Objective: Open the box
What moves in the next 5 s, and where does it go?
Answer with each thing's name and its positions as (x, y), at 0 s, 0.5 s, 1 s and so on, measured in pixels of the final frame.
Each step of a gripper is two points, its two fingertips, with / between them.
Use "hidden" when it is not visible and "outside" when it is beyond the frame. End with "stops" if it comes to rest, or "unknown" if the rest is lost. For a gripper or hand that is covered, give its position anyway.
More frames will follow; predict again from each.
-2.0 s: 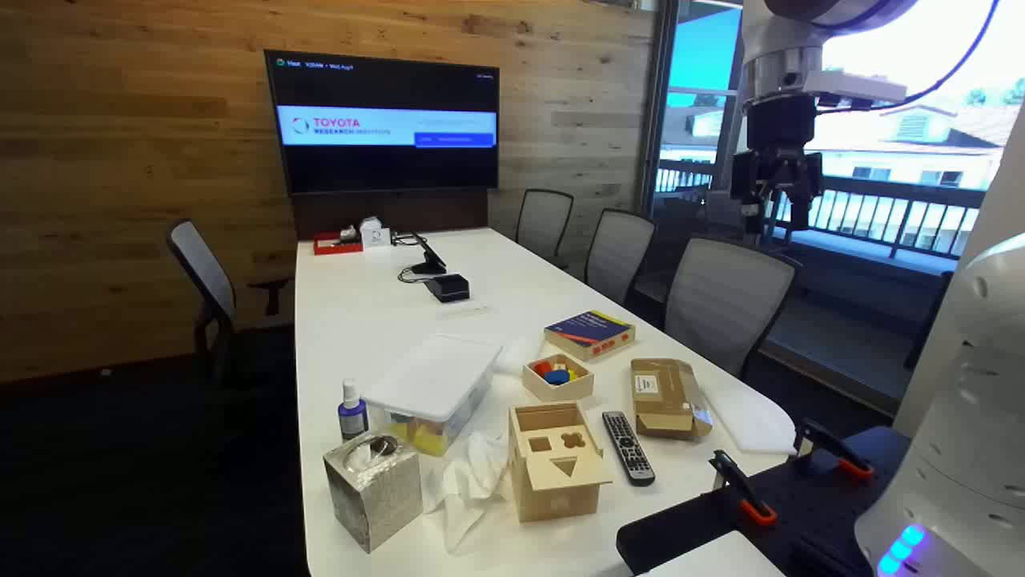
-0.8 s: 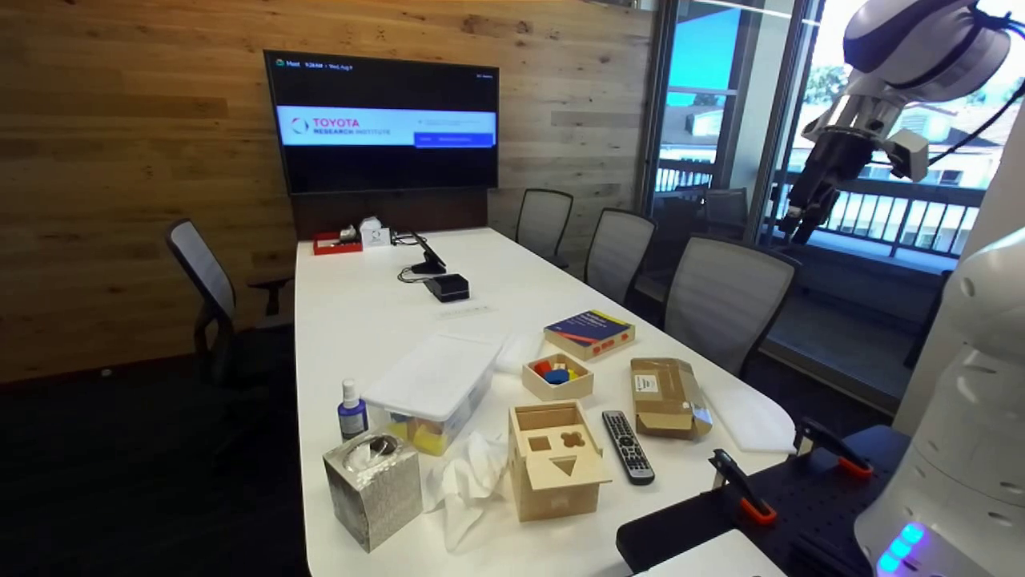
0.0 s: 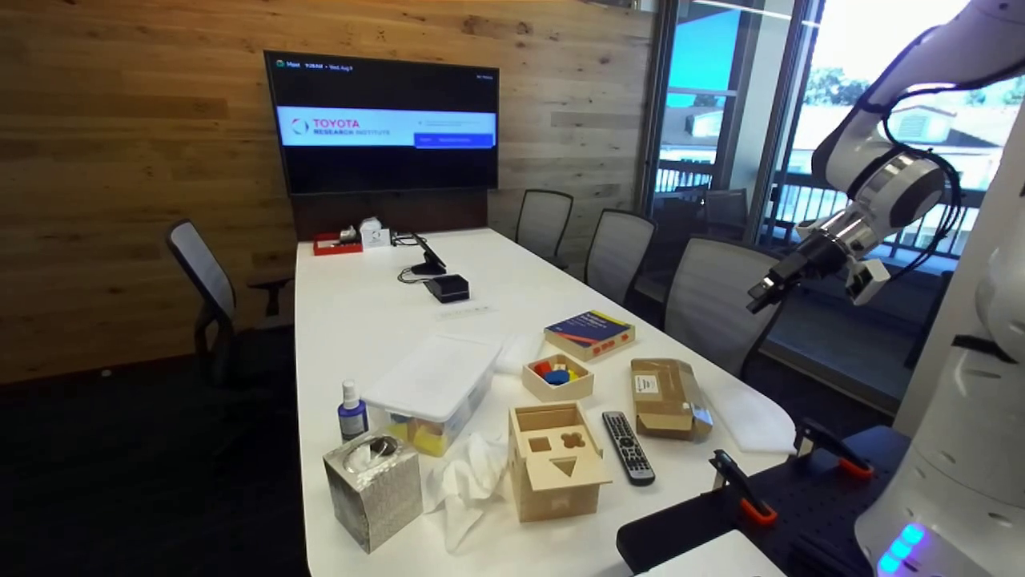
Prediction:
gripper: (751, 311)/(753, 299) (734, 353)/(734, 343) (732, 379)/(730, 370) (729, 392)/(727, 383) (726, 401)/(722, 391) (713, 405)/(707, 396) (702, 410)/(697, 401) (696, 407)/(692, 398) (690, 385)/(690, 380) (675, 359)/(681, 358) (642, 352)/(650, 352)

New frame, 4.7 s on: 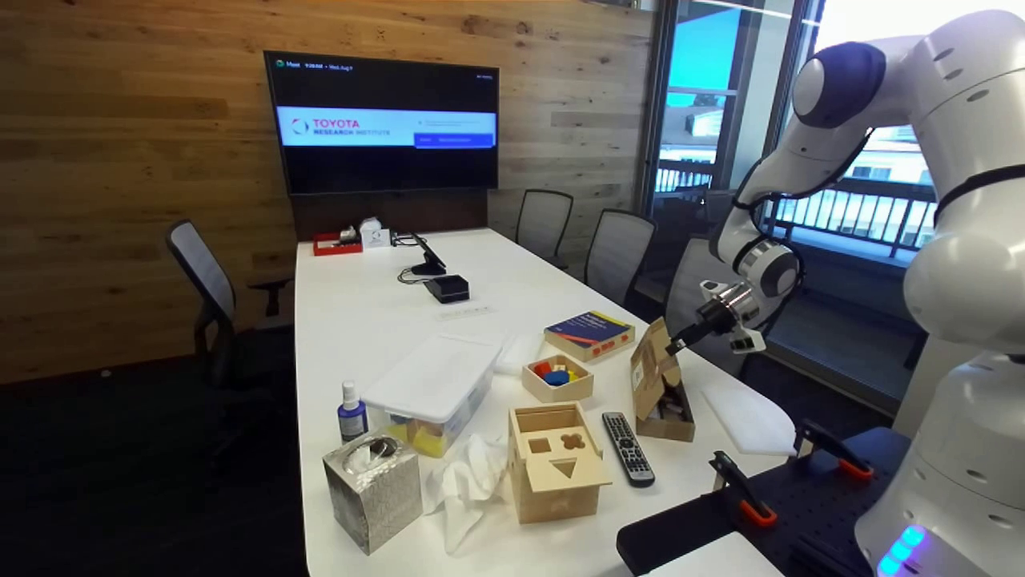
brown cardboard box: (660, 388) (655, 390) (650, 391) (644, 393) (636, 394) (632, 393) (628, 391) (622, 388) (622, 388) (629, 389) (637, 388)
gripper: (663, 355)/(670, 354) (635, 351)/(644, 352) (619, 348)/(630, 350) (608, 366)/(618, 367) (614, 387)/(619, 390) (615, 396)/(618, 400) (610, 402)/(614, 408) (608, 406)/(612, 411) (609, 401)/(613, 405) (615, 382)/(620, 387) (628, 365)/(633, 371)

